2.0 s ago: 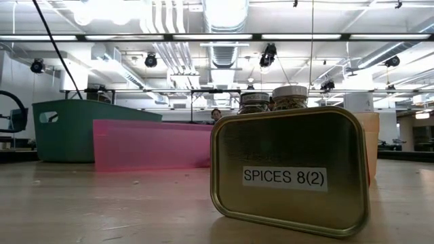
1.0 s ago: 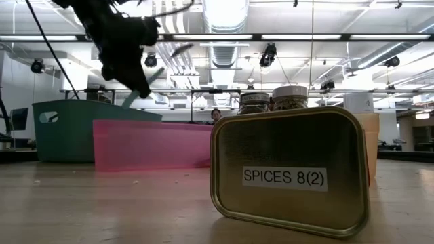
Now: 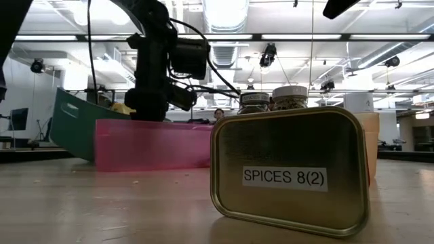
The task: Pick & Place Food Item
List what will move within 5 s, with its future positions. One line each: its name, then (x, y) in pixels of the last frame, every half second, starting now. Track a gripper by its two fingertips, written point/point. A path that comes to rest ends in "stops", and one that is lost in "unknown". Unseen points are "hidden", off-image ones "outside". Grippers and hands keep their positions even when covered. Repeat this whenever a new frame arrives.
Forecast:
robot's left gripper: (147, 150)/(147, 151) (139, 157)/(138, 158) (135, 157)/(134, 158) (133, 153)/(132, 154) (134, 150)/(133, 150) (121, 132)/(121, 132) (113, 79)/(111, 66) (91, 71)/(87, 55) (89, 71)/(84, 53) (84, 69)/(80, 50) (81, 68)/(78, 47)
robot's right gripper: outside/(328, 18) outside/(327, 18) outside/(326, 18) outside/(325, 17) outside/(325, 17) outside/(325, 17) outside/(314, 15) (322, 17)/(251, 27) (320, 100)/(252, 85) (357, 109)/(272, 98) (325, 109)/(249, 98)

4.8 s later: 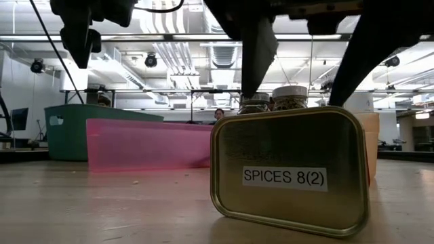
red and gold spice tin: (291, 171) (291, 171) (291, 171) (291, 171) (291, 171) (291, 171) (291, 171) (291, 171) (293, 171) (256, 125) (212, 42)
robot's left gripper: (83, 69)/(80, 49) (80, 68)/(78, 47) (79, 67)/(76, 45) (79, 67)/(75, 45) (79, 67)/(75, 45) (79, 67)/(75, 45) (79, 67)/(76, 45) (80, 67)/(76, 45) (80, 67)/(77, 45) (90, 63)/(93, 39) (144, 22)/outside
robot's right gripper: (328, 108)/(251, 96) (317, 103)/(246, 98) (277, 47)/(231, 73) (280, 34)/(226, 69) (279, 36)/(220, 72) (361, 55)/(239, 72) (368, 136)/(246, 117) (370, 159)/(250, 139) (352, 165)/(265, 149) (314, 140)/(248, 126) (217, 39)/(213, 23)

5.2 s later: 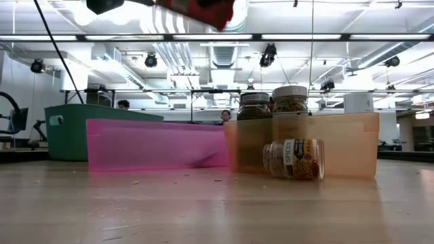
robot's left gripper: (153, 5)/outside outside outside outside outside outside outside outside outside outside outside
robot's right gripper: (205, 4)/outside outside outside outside outside outside outside outside outside outside outside

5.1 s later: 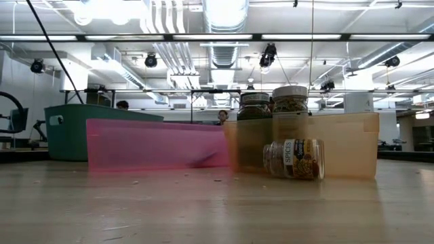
red and gold spice tin: hidden hidden hidden hidden hidden hidden hidden hidden (276, 43) (289, 58) (336, 94)
robot's right gripper: outside outside outside outside outside outside outside outside (265, 31)/(281, 38) (272, 42)/(288, 47) (320, 85)/(338, 87)

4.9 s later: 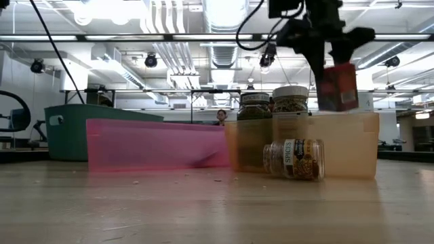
red and gold spice tin: (337, 87) (330, 123) (323, 139) (318, 143) (318, 143) hidden hidden hidden hidden hidden hidden
robot's right gripper: (321, 78)/(339, 78) (315, 111)/(333, 114) (307, 127)/(326, 130) (299, 130)/(324, 134) (298, 124)/(323, 128) (305, 97)/(327, 104) (337, 81)/(338, 82) (347, 62)/(347, 63) (338, 108)/(338, 109) (325, 134)/(326, 133) (309, 127)/(309, 127)

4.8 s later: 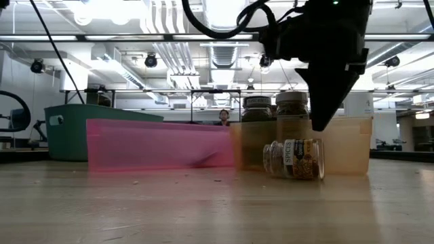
robot's right gripper: (316, 130)/(316, 130) (293, 111)/(295, 112) (283, 103)/(295, 115) (290, 135)/(296, 139) (289, 144)/(296, 145) (288, 145)/(290, 144) (289, 151)/(291, 147) (294, 160)/(296, 154) (293, 159)/(293, 158) (267, 137)/(269, 138) (292, 146)/(294, 141)

